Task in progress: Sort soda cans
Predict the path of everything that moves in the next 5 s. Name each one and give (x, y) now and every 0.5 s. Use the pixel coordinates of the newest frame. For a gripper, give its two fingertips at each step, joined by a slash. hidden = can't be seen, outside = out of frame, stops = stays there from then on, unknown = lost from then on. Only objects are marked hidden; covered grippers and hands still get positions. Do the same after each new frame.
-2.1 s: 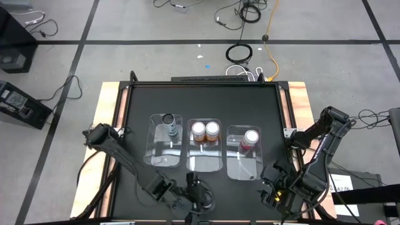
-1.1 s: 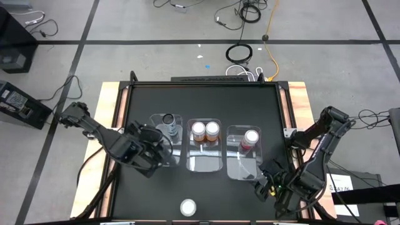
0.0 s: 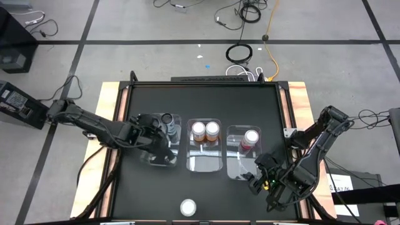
robot's left gripper: (152, 122)/(162, 127) (155, 114)/(165, 119) (154, 115)/(164, 119) (154, 115)/(164, 120) (154, 115)/(164, 120) (154, 117)/(165, 123) (154, 119)/(165, 125) (149, 117)/(160, 123) (147, 119)/(157, 125) (150, 128)/(157, 135) (156, 150)/(162, 159)

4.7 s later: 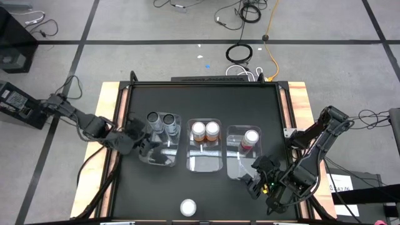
pink can with white top: (188, 207) (188, 207) (188, 207) (188, 207) (188, 207) (188, 207) (189, 202) (205, 186) (224, 169) (237, 157) (238, 150)
robot's left gripper: (152, 136)/(159, 144) (155, 157)/(160, 168) (153, 168)/(154, 181) (155, 168)/(151, 184) (152, 167)/(147, 183) (152, 168)/(145, 184) (152, 168)/(146, 184) (154, 167)/(149, 183) (160, 161)/(156, 178) (163, 155)/(162, 171) (167, 147)/(167, 163)
robot's right gripper: (241, 178)/(251, 166) (240, 178)/(249, 163) (214, 190)/(218, 171) (192, 204)/(195, 183) (183, 212)/(188, 193) (184, 211)/(190, 194) (183, 206)/(188, 193) (196, 186)/(204, 173) (216, 168)/(224, 156) (236, 157)/(243, 147) (232, 151)/(238, 141)

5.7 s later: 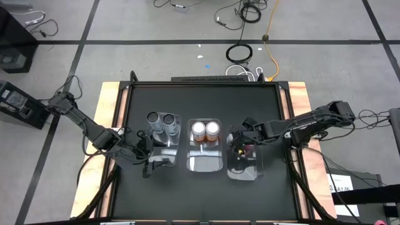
robot's left gripper: (167, 147)/(168, 163) (167, 147)/(168, 163) (167, 147)/(168, 163) (167, 147)/(168, 163) (167, 147)/(168, 163) (167, 147)/(168, 163) (168, 146)/(170, 161) (170, 151)/(170, 154) (170, 153)/(170, 155) (175, 148)/(175, 151) (176, 137)/(176, 140)
robot's right gripper: (230, 142)/(236, 132) (229, 142)/(235, 130) (230, 142)/(235, 129) (228, 137)/(233, 123) (228, 136)/(233, 124) (232, 144)/(232, 144) (234, 149)/(234, 147) (234, 153)/(235, 151) (235, 155)/(236, 153) (231, 152)/(232, 150) (229, 151)/(230, 149)

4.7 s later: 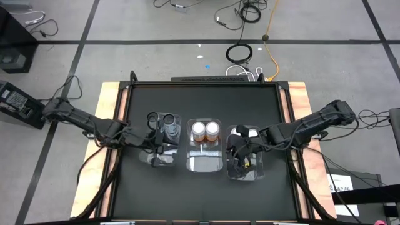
robot's left gripper: (179, 145)/(179, 148) (167, 133)/(167, 135) (155, 126)/(155, 128) (155, 129)/(155, 131) stops
robot's right gripper: (226, 152)/(227, 150) (234, 148)/(234, 146) (238, 145)/(239, 143) (238, 144)/(239, 142) (239, 140)/(240, 138) (244, 138)/(244, 136) (246, 134)/(246, 132) (248, 137)/(248, 135) stops

